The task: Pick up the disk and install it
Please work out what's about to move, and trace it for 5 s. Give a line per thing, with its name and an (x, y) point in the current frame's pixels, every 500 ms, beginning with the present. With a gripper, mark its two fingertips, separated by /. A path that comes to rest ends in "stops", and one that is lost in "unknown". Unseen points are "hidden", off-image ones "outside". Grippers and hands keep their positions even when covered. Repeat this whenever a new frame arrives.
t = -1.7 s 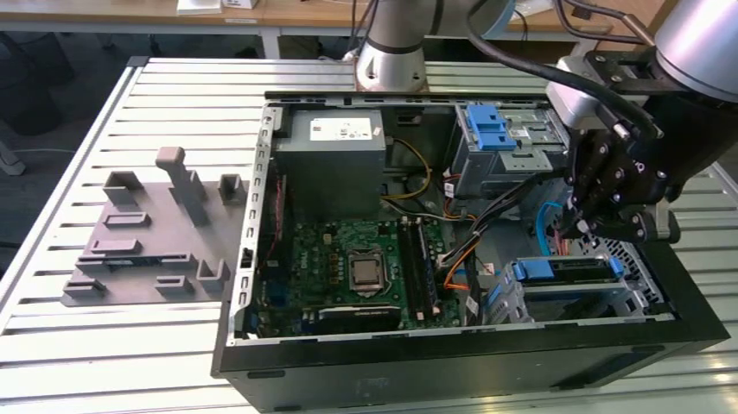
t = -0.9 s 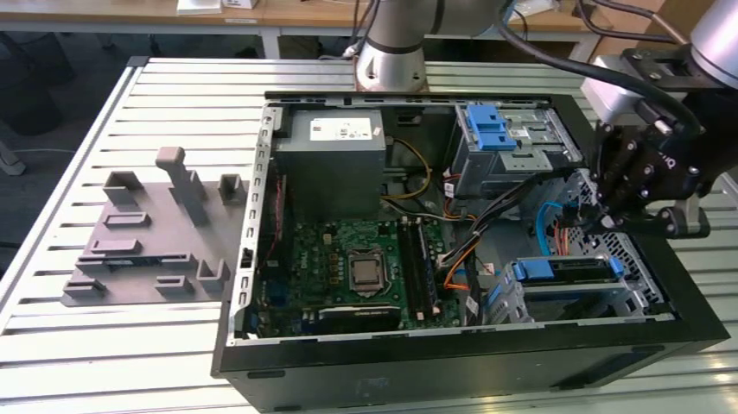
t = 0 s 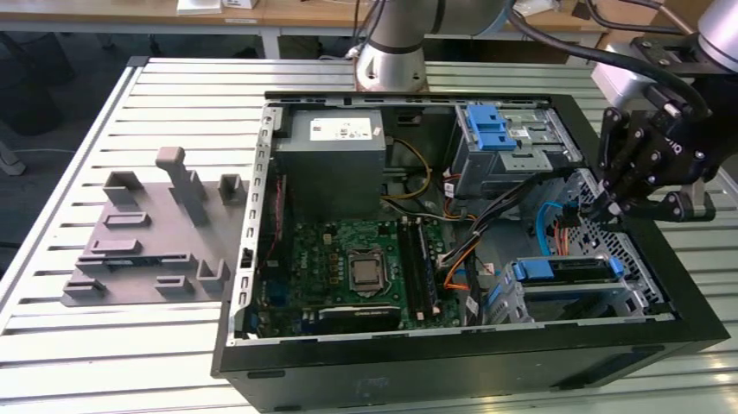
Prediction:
gripper: (600, 215)/(600, 216) (597, 210)/(598, 211) (595, 206)/(595, 206) (595, 203)/(597, 209) (591, 199)/(597, 210) (590, 199)/(594, 210) (588, 200)/(592, 211) (590, 205)/(595, 216) (592, 210)/(594, 215) (594, 215)/(596, 220) (596, 222)/(598, 227)

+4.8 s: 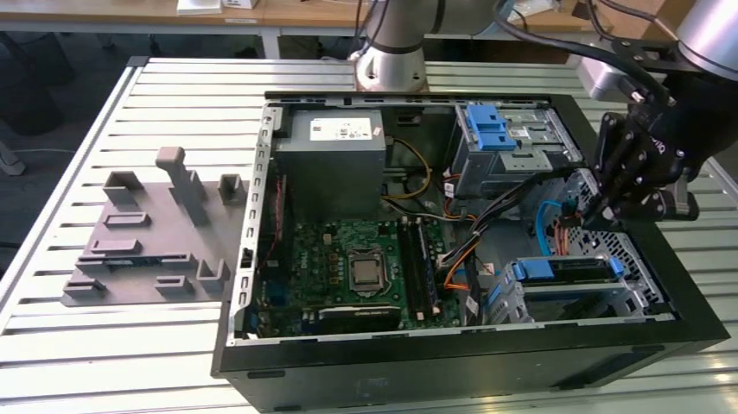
gripper: (595, 219)/(597, 224) (598, 226)/(600, 232) (598, 230)/(600, 235) (597, 235)/(599, 241) (596, 241)/(599, 246) (594, 244)/(597, 249) (594, 247)/(597, 253) (591, 249)/(594, 254) stops

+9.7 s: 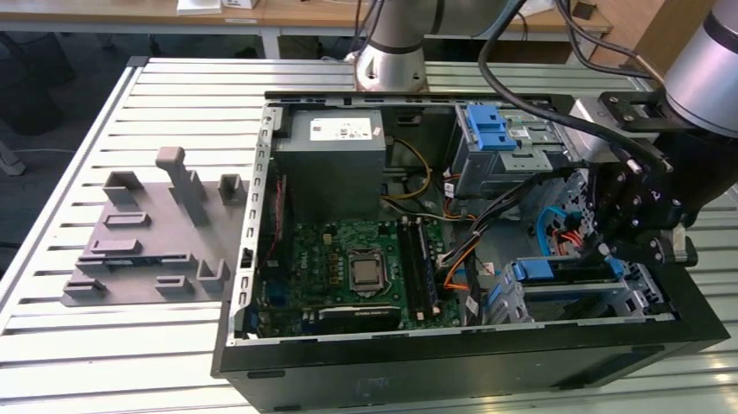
gripper: (593, 254)/(593, 255) (594, 254)/(594, 254) (595, 253)/(595, 253) (597, 251)/(597, 251) (597, 249)/(598, 250) (595, 249)/(595, 250) (588, 249)/(588, 249) (591, 244)/(591, 244) (584, 242)/(584, 242) stops

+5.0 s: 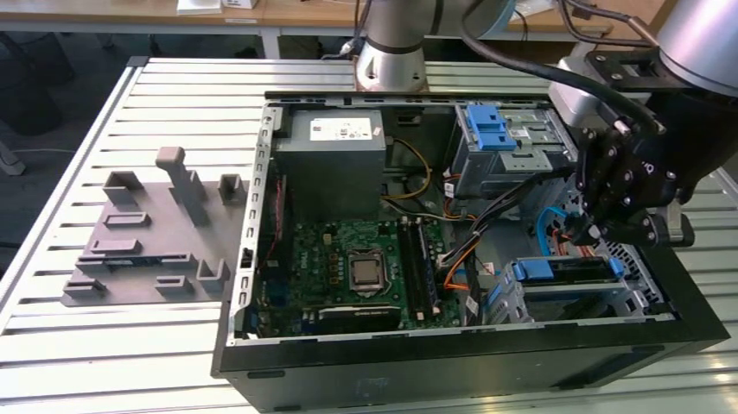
gripper: (583, 238)/(583, 239) (587, 232)/(588, 233) (586, 228)/(586, 229) (582, 220)/(582, 220) (576, 212)/(577, 214) (571, 209)/(575, 215) (569, 208)/(575, 220) (568, 211)/(573, 222) (567, 214)/(572, 224) (568, 217)/(570, 222) (568, 223)/(570, 227)

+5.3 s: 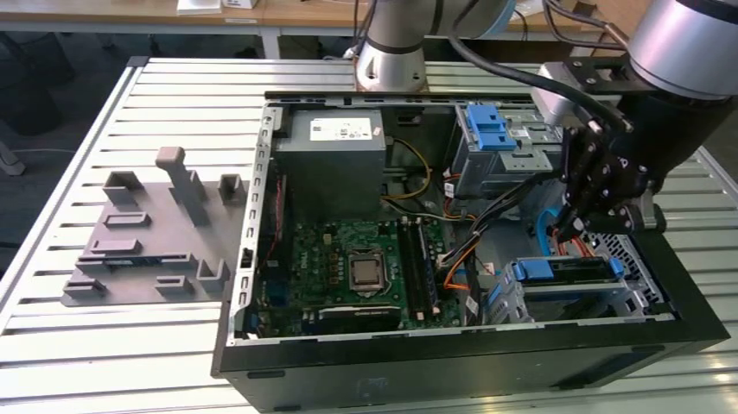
gripper: (566, 227)/(569, 232) (566, 231)/(568, 236) (566, 234)/(568, 239) (565, 239)/(568, 245) (567, 245)/(570, 251) (568, 250)/(570, 255) (569, 251)/(571, 257) stops

